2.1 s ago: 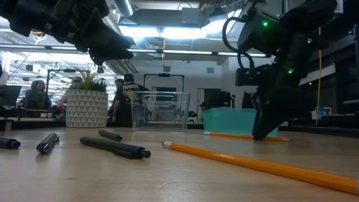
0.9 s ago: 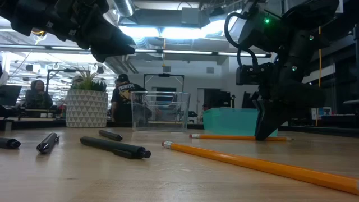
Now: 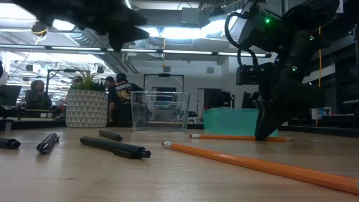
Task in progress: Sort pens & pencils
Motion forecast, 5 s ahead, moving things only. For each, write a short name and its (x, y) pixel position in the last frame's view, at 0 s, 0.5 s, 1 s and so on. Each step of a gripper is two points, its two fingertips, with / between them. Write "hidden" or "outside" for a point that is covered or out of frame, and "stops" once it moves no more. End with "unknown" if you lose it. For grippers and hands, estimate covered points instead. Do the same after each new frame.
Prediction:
robot's left gripper: (151, 37)/(149, 25) (183, 77)/(183, 68) (204, 100)/(207, 95) (200, 107)/(203, 104) (197, 111)/(200, 109) (195, 115)/(197, 113) (192, 128)/(196, 130) (191, 143)/(194, 145) (190, 146)/(190, 146) (202, 129)/(202, 129) (207, 119)/(208, 119)
robot's right gripper: (266, 154)/(264, 152) (266, 154)/(264, 152) (266, 154)/(264, 152) (266, 154)/(264, 152) (266, 154)/(264, 152) (267, 154)/(265, 153) (266, 154)/(264, 153) (264, 154)/(262, 152) (263, 153)/(262, 152) (267, 139)/(267, 139) (277, 130)/(274, 129)

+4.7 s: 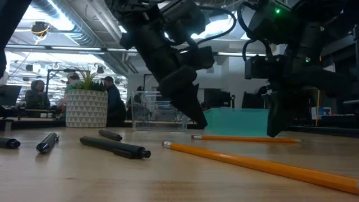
orange pencil: (246, 139) (247, 139) (247, 139) (247, 139) (247, 139) (248, 136) (252, 137) (257, 143) (257, 143) (257, 143) (255, 137)
robot's left gripper: (206, 125)/(206, 125) (203, 121)/(205, 121) (203, 113)/(205, 113) (202, 112)/(205, 112) (202, 112)/(205, 112) (202, 112)/(205, 112) (202, 112)/(205, 113) (205, 112)/(207, 112) stops
robot's right gripper: (269, 140)/(268, 139) (290, 127)/(289, 126) (295, 123)/(295, 123) (298, 135)/(298, 136) (297, 138)/(297, 138) (299, 144)/(299, 144) (300, 146)/(300, 146) (291, 131)/(291, 131) (286, 120)/(286, 120) (285, 133)/(285, 133) (285, 140)/(285, 140)

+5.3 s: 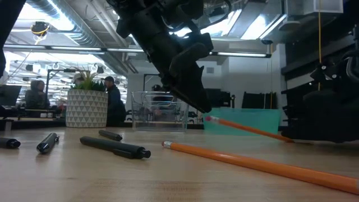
orange pencil: (251, 130) (251, 130) (251, 130) (251, 130) (250, 130) (250, 128) (249, 123) (248, 117) (247, 79) (232, 77) (229, 98)
robot's left gripper: (206, 111)/(209, 110) (209, 99)/(212, 98) (216, 66)/(222, 58) (215, 94)/(225, 88) (214, 118)/(224, 116) (213, 129)/(223, 129) (214, 132)/(215, 132) (213, 120)/(214, 120) (218, 82)/(219, 82) (217, 78)/(218, 77) (229, 100)/(229, 100)
robot's right gripper: (282, 143)/(282, 143) (283, 144)/(283, 144) (283, 144)/(283, 144) (282, 144)/(282, 144) (283, 144)/(283, 144) (283, 144)/(283, 144) (283, 145)/(283, 145) (284, 126)/(284, 126) (295, 36)/(295, 36) (318, 0)/(318, 0) (318, 3)/(318, 3)

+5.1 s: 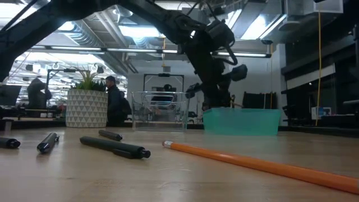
orange pencil: (264, 166) (264, 166) (264, 166) (264, 166) (264, 166) (264, 166) (264, 166) (281, 151) (287, 146) stops
robot's left gripper: (227, 104)/(228, 104) (226, 101)/(234, 98) (238, 69)/(244, 63) (165, 67)/(168, 67) (135, 60)/(137, 57) (147, 29)/(146, 17) (150, 23)/(149, 10) stops
robot's right gripper: (318, 3)/(318, 3) (319, 4)/(319, 5) (321, 7)/(321, 7) (304, 9)/(304, 9) (279, 22)/(279, 23) (228, 100)/(227, 100) (210, 161)/(209, 161) (255, 164)/(254, 163) (300, 109)/(300, 109) outside outside

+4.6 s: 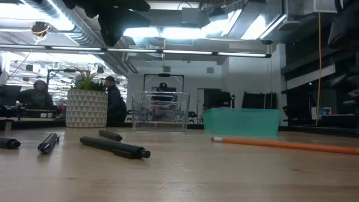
orange pencil: (288, 145) (288, 145) (282, 144) (274, 143) (267, 142) (263, 141) (263, 141) (263, 141) (261, 140) stops
robot's right gripper: outside outside (342, 161)/(342, 161) (329, 152)/(329, 152) (316, 145)/(316, 145) (302, 87)/(302, 87) (293, 118)/(293, 118) (288, 134)/(288, 134) (289, 142)/(289, 142) (291, 146)/(291, 146) (290, 147)/(290, 147)

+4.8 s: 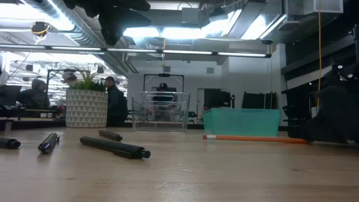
orange pencil: (259, 139) (258, 139) (256, 139) (256, 139) (256, 139) (256, 139) (256, 139) (252, 139) (246, 138) (239, 137) (228, 134)
robot's left gripper: (151, 22)/(149, 9) (149, 19)/(146, 5) (149, 21)/(146, 7) (179, 43)/(180, 31) (196, 109)/(202, 104) (213, 135)/(221, 136) (206, 145)/(211, 149) (208, 147)/(209, 148) (210, 133)/(211, 133) (204, 128)/(205, 128) (204, 118)/(206, 118)
robot's right gripper: (291, 148)/(291, 148) (291, 149)/(291, 149) (292, 150)/(292, 150) (292, 150)/(292, 150) (292, 149)/(292, 149) (292, 149)/(292, 149) (292, 149)/(292, 149) (292, 149)/(292, 149) (290, 146)/(291, 146) (292, 121)/(298, 121) (302, 99)/(311, 102)

